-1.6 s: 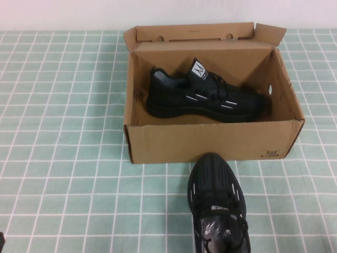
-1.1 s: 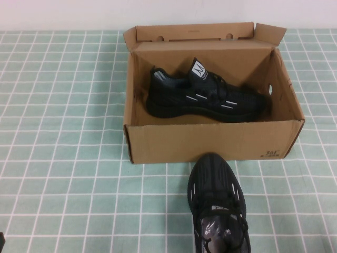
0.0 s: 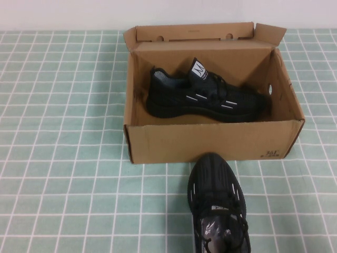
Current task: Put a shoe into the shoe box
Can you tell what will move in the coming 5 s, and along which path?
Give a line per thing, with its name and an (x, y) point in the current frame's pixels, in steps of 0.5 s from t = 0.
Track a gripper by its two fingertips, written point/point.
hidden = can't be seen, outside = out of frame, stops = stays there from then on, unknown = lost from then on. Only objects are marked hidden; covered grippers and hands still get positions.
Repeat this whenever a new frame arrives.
black knit sneaker: (219, 212) (219, 212) (219, 212) (219, 212) (219, 212) (219, 212) (219, 212) (219, 212) (193, 210) (235, 156) (251, 139)
robot's left gripper: outside outside outside outside outside outside outside outside outside (80, 145)/(80, 145) (137, 120)/(137, 120)
robot's right gripper: outside outside outside outside (288, 144)/(288, 144) (195, 216)/(211, 207) (170, 230)/(196, 222) (190, 228)/(190, 227) (196, 190)/(197, 190) (246, 107)/(246, 107) (258, 102)/(258, 102)

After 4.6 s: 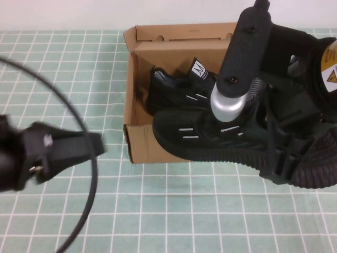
black knit sneaker: (247, 142) (252, 139) (248, 126) (244, 119) (242, 131) (239, 140) (229, 157) (219, 157) (214, 157) (211, 155) (209, 148)
robot's left gripper: (101, 144)/(101, 144) (137, 120)/(137, 118) (129, 136)/(140, 106) (152, 129)/(159, 95) (174, 122)/(179, 106) (176, 120)/(179, 112) (172, 119)/(176, 114) (166, 116)/(170, 113) (165, 116)/(170, 112) (165, 116)/(169, 112) (163, 112)/(168, 108)
robot's right gripper: (248, 106)/(248, 106) (259, 100)/(259, 100) (255, 77)/(256, 76) (237, 72)/(237, 72) (225, 91)/(225, 90) (210, 125)/(226, 92) (228, 140)/(268, 108) (235, 97)/(257, 133) (202, 100)/(212, 139) (178, 91)/(189, 124) (183, 98)/(187, 103)

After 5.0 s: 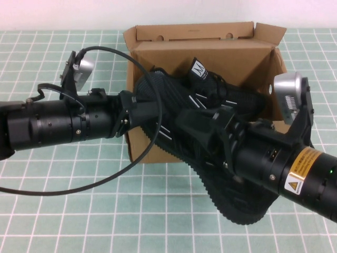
black knit sneaker: (209, 148) (209, 148) (199, 150) (209, 134) (248, 88) (251, 72) (235, 72) (224, 83) (212, 102) (208, 115) (207, 117)
robot's left gripper: (163, 112)/(168, 108) (165, 112)/(169, 107) (158, 113)/(171, 92) (108, 88)/(112, 63) (113, 107)/(113, 106) (103, 99)/(103, 99) (50, 108)/(50, 108) (29, 103)/(30, 103) (29, 103)/(29, 103) (32, 106)/(32, 106) (41, 124)/(41, 124)
robot's right gripper: (183, 98)/(187, 103) (185, 102)/(185, 102) (173, 116)/(174, 116) (191, 116)/(191, 116) (251, 23)/(251, 23) (201, 22)/(201, 22) (221, 17)/(221, 17) (204, 45)/(204, 45) (194, 64)/(194, 64) (191, 79)/(204, 76) (211, 69)/(226, 59)

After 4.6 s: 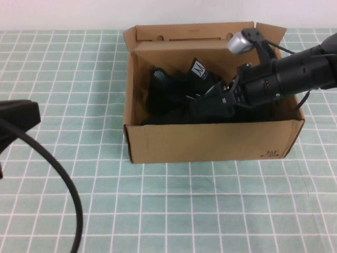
robot's left gripper: (34, 111)/(34, 111) (42, 128)/(42, 128) outside outside outside outside outside outside outside stops
robot's right gripper: (192, 80)/(207, 76) (225, 55)/(238, 45) outside outside outside outside outside outside outside outside outside

